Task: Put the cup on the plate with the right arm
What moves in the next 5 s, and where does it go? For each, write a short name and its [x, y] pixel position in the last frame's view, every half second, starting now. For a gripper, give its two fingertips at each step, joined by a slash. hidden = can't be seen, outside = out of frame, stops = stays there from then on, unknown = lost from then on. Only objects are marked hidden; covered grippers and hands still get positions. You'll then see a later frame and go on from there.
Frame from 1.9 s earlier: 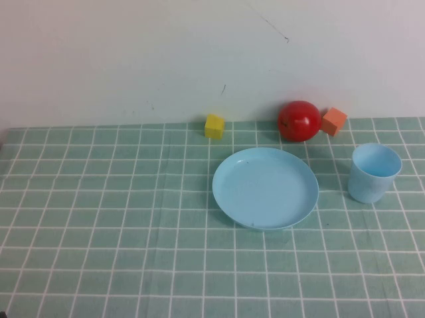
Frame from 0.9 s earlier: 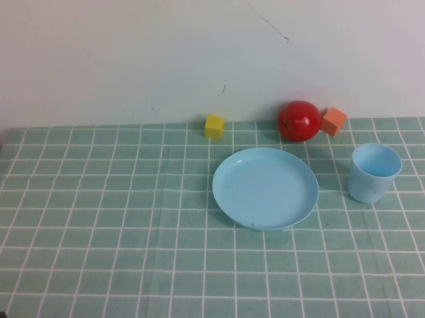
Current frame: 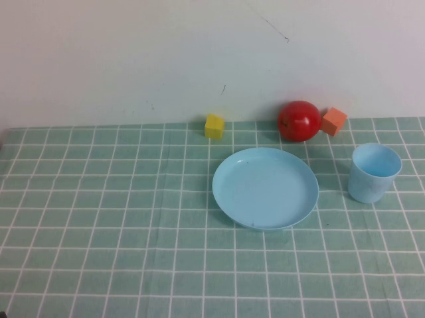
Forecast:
robot's right gripper: outside outside outside outside outside outside outside outside outside outside [406, 138]/[412, 134]

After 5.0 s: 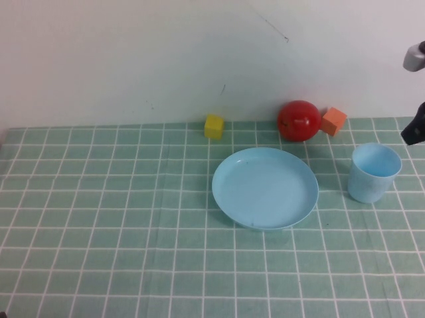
light blue cup: [375, 172] [371, 168] [354, 147] [313, 150] [267, 172] [269, 172] stops
robot's right gripper: [406, 138]/[412, 134] [381, 157]/[398, 147] [381, 163]/[383, 162] [293, 126]/[293, 125] [274, 159]/[274, 158] [275, 160]/[277, 157] [273, 136]/[284, 122] outside outside outside outside

